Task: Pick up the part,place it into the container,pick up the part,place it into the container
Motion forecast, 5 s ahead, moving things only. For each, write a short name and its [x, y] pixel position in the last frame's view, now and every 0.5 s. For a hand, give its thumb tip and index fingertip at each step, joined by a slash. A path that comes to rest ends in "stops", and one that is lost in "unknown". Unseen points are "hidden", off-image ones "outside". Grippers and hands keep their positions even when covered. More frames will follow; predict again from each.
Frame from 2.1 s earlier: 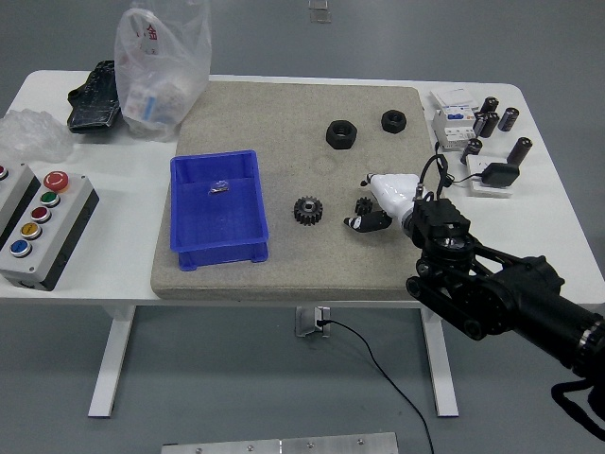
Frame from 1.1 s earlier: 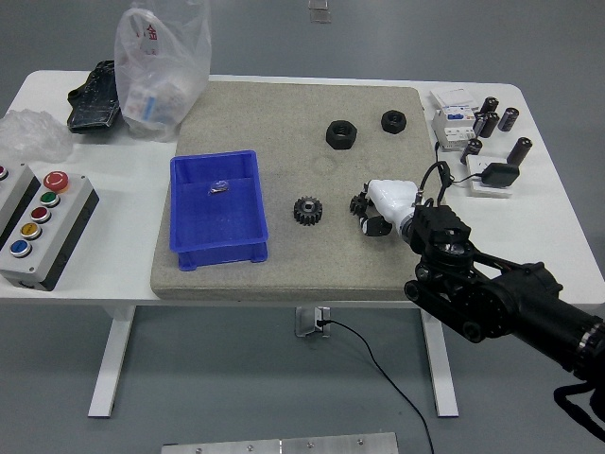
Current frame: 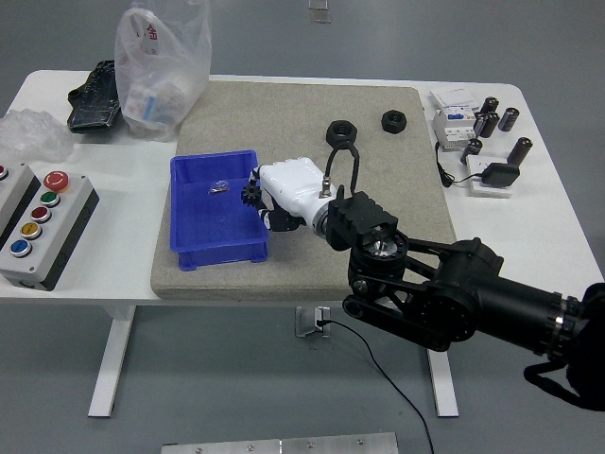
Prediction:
small black gear: [251, 195] [236, 203] [223, 225] stops
large black gear: hidden hidden hidden [308, 211] [309, 211] [309, 209] [310, 194] [307, 184] [310, 186] stops
white five-fingered robot hand: [259, 204]/[252, 185] [245, 212]/[237, 193] [254, 210]/[240, 164] [285, 218]/[281, 165] [297, 233]/[297, 184] [310, 227]/[308, 193] [315, 203]/[304, 176] [301, 173]/[290, 159] [312, 179]/[306, 150] [305, 206]/[300, 147] [317, 209]/[310, 170]

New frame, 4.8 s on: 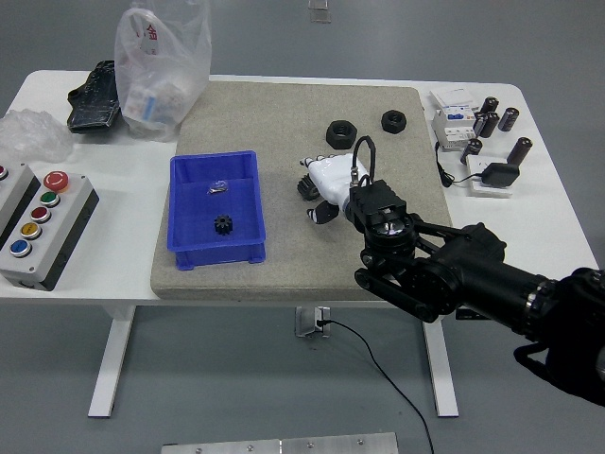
large black gear: [310, 186] [317, 191] [324, 202] [324, 202] [324, 202] [324, 206] [325, 199] [301, 166] [242, 194] [222, 211] [227, 231]
white five-fingered robot hand: [309, 212]/[302, 163] [328, 205]/[321, 181] [318, 198]/[313, 169] [318, 217]/[318, 169] [317, 229]/[319, 176] [319, 224]/[320, 193] [322, 214]/[321, 186] [298, 183]/[296, 152] [243, 214]/[233, 179] [227, 232]/[213, 196] [230, 232]/[212, 189]

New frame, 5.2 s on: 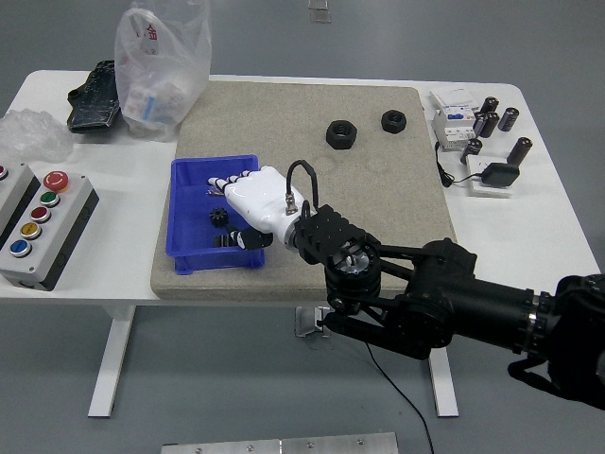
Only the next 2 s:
white five-fingered robot hand: [230, 230]/[210, 182] [236, 166]/[231, 96] [368, 109]/[397, 54] [451, 132]/[481, 95] [497, 134]/[528, 109]

